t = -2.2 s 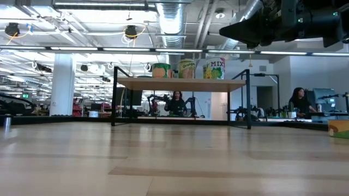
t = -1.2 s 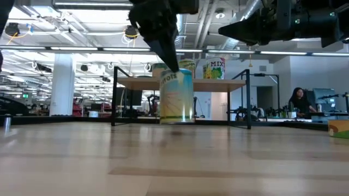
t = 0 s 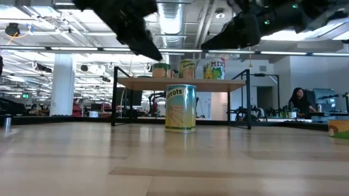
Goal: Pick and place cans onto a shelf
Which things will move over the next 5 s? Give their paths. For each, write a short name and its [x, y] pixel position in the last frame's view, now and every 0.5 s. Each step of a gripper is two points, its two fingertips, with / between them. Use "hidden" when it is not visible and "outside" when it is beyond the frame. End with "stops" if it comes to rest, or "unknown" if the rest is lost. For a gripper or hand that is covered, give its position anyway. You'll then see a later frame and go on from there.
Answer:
tall carrots can: [181, 108] [179, 108] [177, 107] [190, 92] [186, 50] [190, 62] [192, 64] stops
robot's left gripper: [162, 62]/[160, 60] [125, 38]/[124, 37] [115, 46]/[114, 45] [115, 46]/[114, 45] [115, 46]/[114, 46] [115, 46]/[114, 46] [115, 46]/[114, 46] [115, 46]/[114, 46] [114, 47]/[114, 47] [113, 44]/[112, 43] [113, 41]/[113, 41]
robot's right gripper: [202, 46]/[202, 46] [186, 73]/[186, 73] [186, 96]/[185, 94] [188, 59]/[188, 59] [186, 34]/[186, 34] [189, 50]/[189, 50] [189, 51]/[189, 51] [189, 51]/[189, 51] [196, 31]/[196, 32] [250, 41]/[250, 41] [329, 81]/[328, 80]

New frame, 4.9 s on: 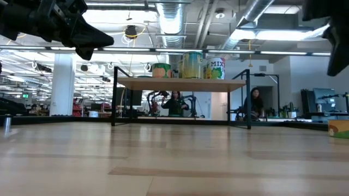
short orange and green mushroom can: [344, 129] [344, 129] [343, 129] [263, 117] [183, 106] [149, 115] [145, 122] [146, 123] [146, 123] [145, 123] [140, 107]
robot's left gripper: [113, 41]/[113, 41] [113, 42]/[113, 41] [113, 41]/[113, 41] [113, 40]/[113, 40] [113, 41]/[113, 40] [113, 43]/[112, 42] [112, 48]/[112, 48] [121, 58]/[121, 58] [141, 91]/[141, 91] [146, 114]/[144, 117] [142, 108]/[141, 108]
robot's right gripper: [328, 74]/[327, 74] [333, 110]/[333, 106] [335, 126]/[337, 125] [273, 100]/[273, 100] [183, 98]/[183, 98] [149, 113]/[149, 113] [147, 103]/[149, 102] [169, 89]/[169, 89] [217, 75]/[217, 75] [226, 69]/[226, 69] [226, 69]/[226, 69]

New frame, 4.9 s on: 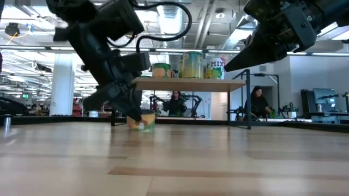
short orange and green mushroom can: [141, 121] [136, 51] [136, 62] [142, 70] [141, 74] [143, 74] [141, 74] stops
robot's left gripper: [142, 119]/[141, 120] [138, 50]/[138, 50] [139, 58]/[139, 58] [144, 68]/[144, 68] [143, 71]/[143, 71] [147, 71]/[148, 71] [145, 73]/[145, 73] [144, 72]/[145, 73] [146, 58]/[147, 58] [156, 32]/[156, 32] [135, 40]/[135, 40]
robot's right gripper: [226, 68]/[226, 68] [226, 68]/[225, 68] [225, 67]/[225, 67] [225, 67]/[225, 68] [225, 68]/[225, 68] [226, 68]/[225, 68] [226, 68]/[225, 68] [226, 68]/[225, 68] [226, 68]/[225, 68] [227, 56]/[227, 56] [247, 39]/[247, 39]

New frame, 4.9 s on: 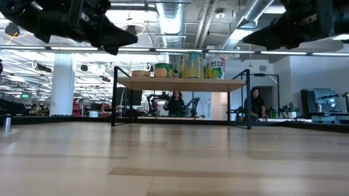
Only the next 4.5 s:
robot's left gripper: [138, 39]/[138, 39] [117, 38]/[117, 38] [102, 46]/[102, 46] [95, 48]/[95, 48] stops
robot's right gripper: [242, 41]/[242, 41] [264, 38]/[263, 38] [276, 45]/[276, 45] [269, 53]/[269, 53] [265, 61]/[265, 62] stops

